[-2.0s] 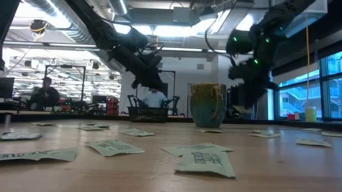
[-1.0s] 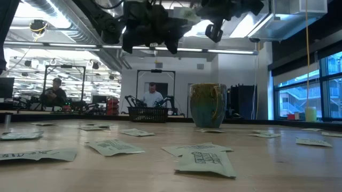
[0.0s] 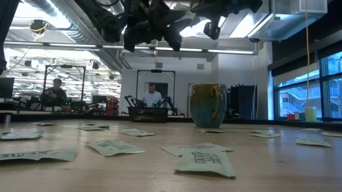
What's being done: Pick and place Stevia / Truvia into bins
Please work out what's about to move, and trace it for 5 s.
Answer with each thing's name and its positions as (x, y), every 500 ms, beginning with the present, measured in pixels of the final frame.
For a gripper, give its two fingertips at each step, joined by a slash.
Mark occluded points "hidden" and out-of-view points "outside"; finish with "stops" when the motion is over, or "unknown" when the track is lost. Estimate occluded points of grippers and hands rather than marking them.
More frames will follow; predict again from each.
green sweetener packet: (184, 12) (184, 13) (183, 9) (182, 7) (183, 8) (184, 14) (184, 15) (185, 27) (159, 86) (147, 101) (145, 105)
robot's left gripper: (189, 20)/(184, 13) (186, 13)/(182, 8) (186, 17)/(181, 10) (184, 19)/(178, 13) (184, 16)/(179, 10) (184, 14)/(179, 9) (182, 12)/(181, 11) (182, 25)/(182, 25) (165, 87)/(165, 87) (147, 98)/(147, 98) (145, 99)/(146, 99)
robot's right gripper: (192, 11)/(192, 11) (193, 10)/(193, 10) (188, 8)/(188, 8) (188, 4)/(188, 5) (189, 7)/(189, 7) (191, 14)/(191, 14) (191, 14)/(191, 14) (207, 30)/(208, 36) (251, 63)/(255, 65) (270, 95)/(275, 96) (276, 101)/(281, 101)

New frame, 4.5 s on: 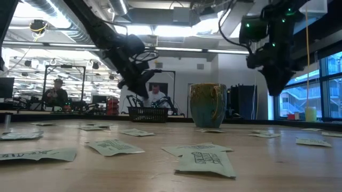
green sweetener packet: (312, 130) (312, 130) (312, 130) (312, 130) (312, 129) (312, 128) (303, 117) (259, 65) (215, 12) hidden hidden
robot's left gripper: (147, 98)/(147, 98) (145, 99)/(146, 99) (150, 97)/(151, 97) (154, 95)/(155, 94) (154, 95)/(155, 94) (154, 95)/(155, 94) (154, 95)/(155, 94) (157, 92)/(158, 91) (184, 45)/(182, 39) (191, 9)/(187, 2) outside
robot's right gripper: (271, 97)/(276, 97) (276, 101)/(281, 101) (283, 101)/(288, 101) (299, 115)/(305, 114) (310, 132)/(314, 131) (311, 133)/(315, 132) (311, 132)/(311, 132) (258, 91)/(258, 91) outside outside outside

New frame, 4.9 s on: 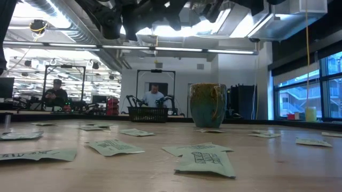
green sweetener packet: hidden hidden hidden (188, 1) (186, 33) (167, 79) (154, 97) (147, 105) (144, 108) hidden hidden
robot's left gripper: outside outside outside outside (185, 32)/(185, 32) (166, 83)/(166, 83) (149, 98)/(149, 97) (145, 102)/(145, 102) (144, 105)/(145, 105) (146, 104)/(148, 103) (147, 103)/(149, 102)
robot's right gripper: outside outside outside outside (221, 30)/(222, 35) (253, 49)/(256, 53) (264, 70)/(267, 73) (282, 89)/(285, 91) (308, 93)/(312, 94) (319, 105)/(323, 106) (337, 134)/(341, 134)

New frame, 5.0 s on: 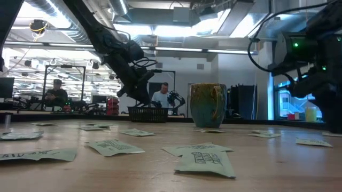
green sweetener packet: (333, 134) (337, 133) (319, 119) (262, 63) (238, 56) (215, 49) (199, 44) (192, 46) (180, 61) (169, 76) (158, 90)
robot's left gripper: (147, 103)/(149, 102) (147, 103)/(149, 102) (159, 91)/(161, 89) (180, 61)/(181, 56) (195, 41)/(195, 33) (196, 41)/(197, 32) (195, 42)/(196, 34) (194, 40)/(194, 40) (193, 41)/(193, 41) (178, 67)/(178, 67) (158, 89)/(158, 89)
robot's right gripper: (337, 134)/(341, 134) outside (318, 120)/(318, 120) (260, 62)/(260, 62) (224, 46)/(224, 46) (206, 42)/(206, 42) (199, 39)/(199, 39) (198, 38)/(198, 38) (197, 37)/(198, 38) (222, 42)/(225, 44) (230, 49)/(231, 52)

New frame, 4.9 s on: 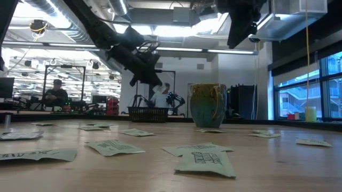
green sweetener packet: (159, 88) (151, 98) (147, 104) (146, 107) hidden hidden hidden hidden hidden hidden hidden
green sweetener packet: (261, 132) (261, 132) (261, 132) (261, 132) (261, 132) (261, 132) (261, 132) (262, 127) (262, 107) (237, 80) (212, 54)
robot's left gripper: (161, 85)/(161, 85) (152, 95)/(152, 95) (149, 104)/(149, 104) (147, 105)/(148, 104) (154, 99)/(156, 98) (161, 87)/(162, 86) (161, 87)/(162, 85) (161, 87)/(162, 85) (166, 82)/(167, 80) (186, 50)/(186, 46) (193, 44)/(193, 35)
robot's right gripper: (229, 47)/(230, 50) (237, 69)/(238, 71) (245, 85)/(247, 87) (249, 101)/(250, 103) (254, 104)/(257, 106) (261, 122)/(265, 124) (262, 134)/(264, 135) (267, 137)/(267, 137) (262, 99)/(262, 99) (221, 50)/(221, 50) (205, 46)/(205, 46)

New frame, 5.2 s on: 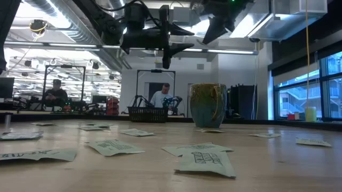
green sweetener packet: (201, 43) (198, 41) (194, 39) (181, 63) (151, 100) (149, 102) (148, 103) (144, 106) (142, 108) hidden hidden
robot's left gripper: (194, 44)/(194, 34) (195, 43)/(195, 35) (194, 40)/(194, 39) (180, 68)/(180, 68) (150, 100)/(151, 100) (148, 102)/(149, 102) (147, 102)/(147, 102) (143, 104)/(144, 104) (141, 110)/(142, 110) (142, 109)/(144, 109) (144, 90)/(145, 90)
robot's right gripper: (203, 44)/(203, 44) (197, 39)/(197, 39) (197, 38)/(197, 39) (221, 37)/(223, 39) (221, 37)/(223, 39) (219, 41)/(221, 42) stops

